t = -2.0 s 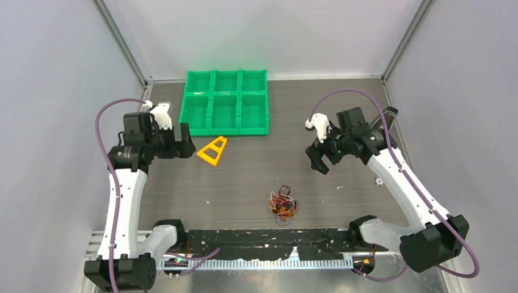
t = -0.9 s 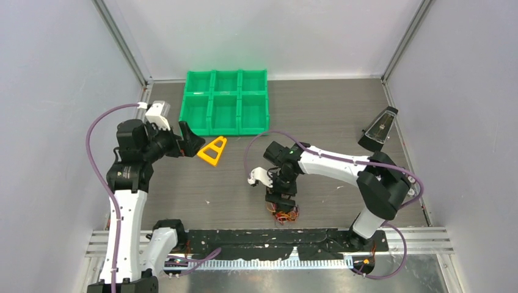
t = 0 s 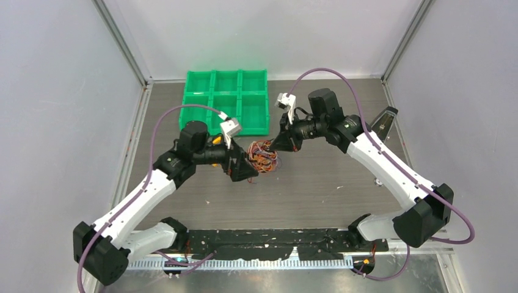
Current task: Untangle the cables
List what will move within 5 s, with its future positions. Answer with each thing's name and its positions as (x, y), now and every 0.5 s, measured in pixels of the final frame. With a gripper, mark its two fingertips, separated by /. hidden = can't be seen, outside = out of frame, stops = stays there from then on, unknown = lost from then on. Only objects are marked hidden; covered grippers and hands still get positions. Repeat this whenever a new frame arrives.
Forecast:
white cable: (261, 156) (259, 146) (269, 150) (255, 154) (263, 169) (273, 152) (252, 142) (250, 149) (254, 159) (258, 167) (258, 167)
black cable: (264, 154) (267, 142) (273, 148) (267, 150) (266, 166) (252, 154) (219, 155) (221, 161) (228, 169) (235, 177) (235, 177)
red cable: (262, 157) (265, 148) (279, 147) (279, 150) (279, 164) (302, 137) (312, 110) (313, 115) (303, 136) (295, 155) (295, 155)
orange cable: (261, 159) (254, 155) (259, 156) (251, 158) (260, 175) (261, 160) (249, 147) (229, 159) (233, 174) (237, 187) (237, 187)
yellow cable: (263, 156) (264, 147) (295, 141) (303, 140) (301, 157) (323, 125) (328, 104) (335, 104) (325, 132) (317, 156) (317, 156)
thin purple cable: (267, 159) (265, 151) (284, 152) (287, 147) (288, 171) (294, 150) (293, 125) (300, 132) (296, 151) (291, 168) (291, 168)
robot's left gripper: (248, 156)/(258, 172) (240, 160)/(241, 161) (215, 174)/(215, 175) (192, 172)/(192, 173) (209, 175)/(209, 176) (189, 159)/(190, 160) (159, 179)/(160, 180) (159, 180)/(160, 181) (206, 165)/(207, 167) (210, 156)/(217, 176) (251, 144)/(256, 155)
robot's right gripper: (270, 148)/(270, 147) (293, 135)/(294, 134) (333, 126)/(334, 126) (342, 133)/(343, 133) (331, 140)/(331, 140) (360, 106)/(360, 106) (386, 75)/(387, 74) (383, 77)/(384, 77) (335, 104)/(335, 104) (327, 144)/(341, 131) (300, 145)/(310, 140)

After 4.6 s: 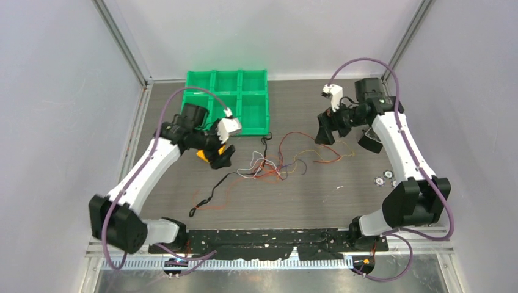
white cable: (258, 167) (258, 167) (258, 167) (258, 167) (258, 167) (259, 153) (257, 139) (238, 107) (230, 103) (228, 97) (225, 84)
orange cable: (237, 187) (237, 187) (237, 187) (237, 187) (237, 187) (239, 178) (241, 174) (242, 175) stops
thin purple cable: (291, 168) (291, 168) (291, 168) (291, 168) (291, 168) (283, 165) (277, 164) (272, 165) (274, 169) stops
robot's left gripper: (224, 148)/(231, 165) (253, 144)/(257, 155) (261, 152)/(261, 153) (255, 150)/(257, 159) (252, 160)/(253, 161) (255, 133)/(256, 133) (253, 109)/(254, 110) (215, 48)/(216, 49) (208, 49)/(209, 50) (209, 38)/(210, 39) (189, 25)/(190, 25)
robot's right gripper: (316, 141)/(329, 130) (299, 144)/(309, 140) (300, 145)/(311, 140) (308, 138)/(318, 134) (307, 140)/(318, 136) (287, 145)/(298, 133) (247, 145)/(255, 131) (255, 159)/(260, 154) (259, 159)/(267, 144) (243, 149)/(246, 131) (229, 148)/(231, 142)

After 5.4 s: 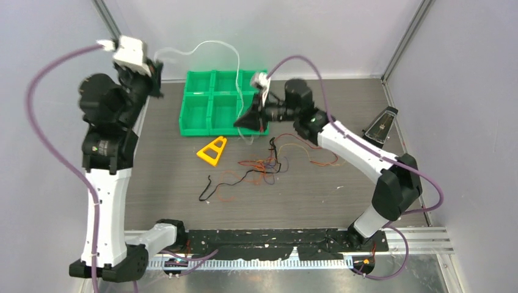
white cable: (223, 73) (243, 123) (248, 140) (248, 150) (245, 153) (251, 157) (252, 163) (238, 159) (201, 81) (197, 48) (185, 61)
robot's left gripper: (163, 61)/(164, 61) (207, 142)/(208, 143) (232, 131)/(232, 131) (236, 134)/(237, 135) (238, 140)/(238, 141) (239, 138)/(239, 138) (238, 138)/(238, 139) (228, 125)/(228, 126) (178, 16)/(179, 17) outside outside
robot's right gripper: (234, 124)/(235, 123) (255, 92)/(255, 91) (243, 140)/(243, 138) (241, 137)/(241, 133) (238, 135)/(239, 125) (237, 135)/(238, 126) (236, 135)/(236, 128) (236, 133)/(237, 128) (270, 111)/(280, 94) (277, 127)/(287, 112) (276, 130)/(286, 117)

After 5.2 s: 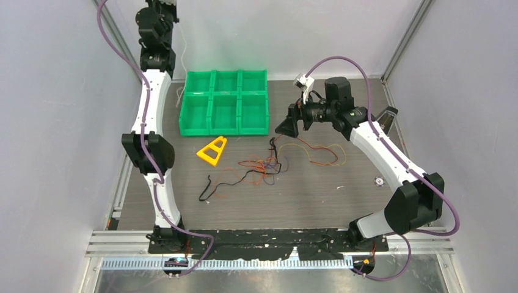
white cable: (181, 65) (182, 52) (184, 51) (192, 59) (198, 89) (193, 108) (194, 114) stops
robot's left gripper: outside outside outside outside (177, 66)/(178, 67) (174, 91)/(174, 91) (185, 99)/(185, 99) (187, 107)/(196, 109) (178, 80)/(187, 80) (183, 91)/(191, 89) (191, 89)/(192, 89)
robot's right gripper: (276, 130)/(286, 118) (276, 131)/(286, 119) (275, 131)/(285, 120) (275, 131)/(284, 120) (276, 135)/(286, 124) (277, 138)/(286, 127) (277, 144)/(286, 134) stops

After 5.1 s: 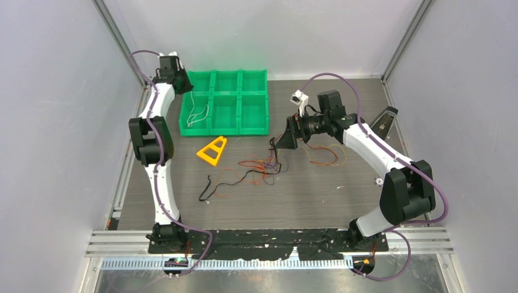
white cable: (196, 113) (196, 116) (196, 121) (194, 123) stops
black cable: (244, 174) (244, 174) (244, 174) (244, 174) (244, 174) (244, 174) (244, 174) (243, 153) (242, 142) (237, 120) (218, 66)
robot's left gripper: (191, 89)/(192, 88) (195, 94)/(196, 94) (198, 109)/(198, 108) (188, 111)/(200, 106) (204, 100)/(220, 111) (225, 171)/(227, 182) (228, 176)/(228, 187) (229, 165)/(229, 166) (222, 108)/(222, 109) (234, 95)/(235, 96) (218, 29)/(219, 29)
robot's right gripper: (276, 146)/(285, 138) (276, 146)/(285, 138) (276, 146)/(285, 138) (276, 147)/(285, 138) (287, 148)/(298, 138) (289, 158)/(300, 150) (285, 158)/(296, 152) (284, 154)/(295, 146) (291, 120)/(301, 102) (276, 130)/(283, 112) (287, 121)/(298, 109)

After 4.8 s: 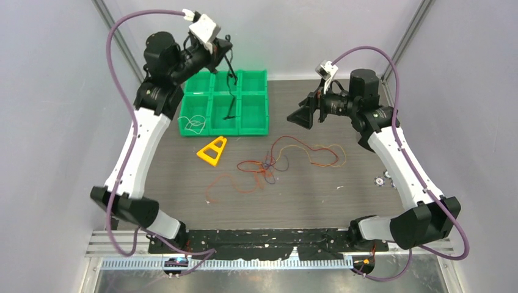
black cable: (231, 79) (188, 36) (193, 55) (197, 71) (197, 71) (199, 78) (197, 83) stops
robot's left gripper: (231, 43)/(231, 43) outside (188, 22)/(189, 22) (193, 47)/(193, 47) (192, 68)/(192, 68) (196, 82)/(197, 82) (184, 72)/(197, 73) (184, 67)/(195, 72) (189, 78)/(193, 82) (200, 83)/(200, 84) (202, 87)/(202, 87)
robot's right gripper: (287, 118)/(298, 105) (286, 126)/(296, 114) (284, 130)/(294, 121) (284, 131)/(294, 122) (283, 132)/(293, 124) (283, 132)/(293, 124) (284, 133)/(294, 125) (285, 134)/(295, 125) (285, 134)/(295, 125) stops

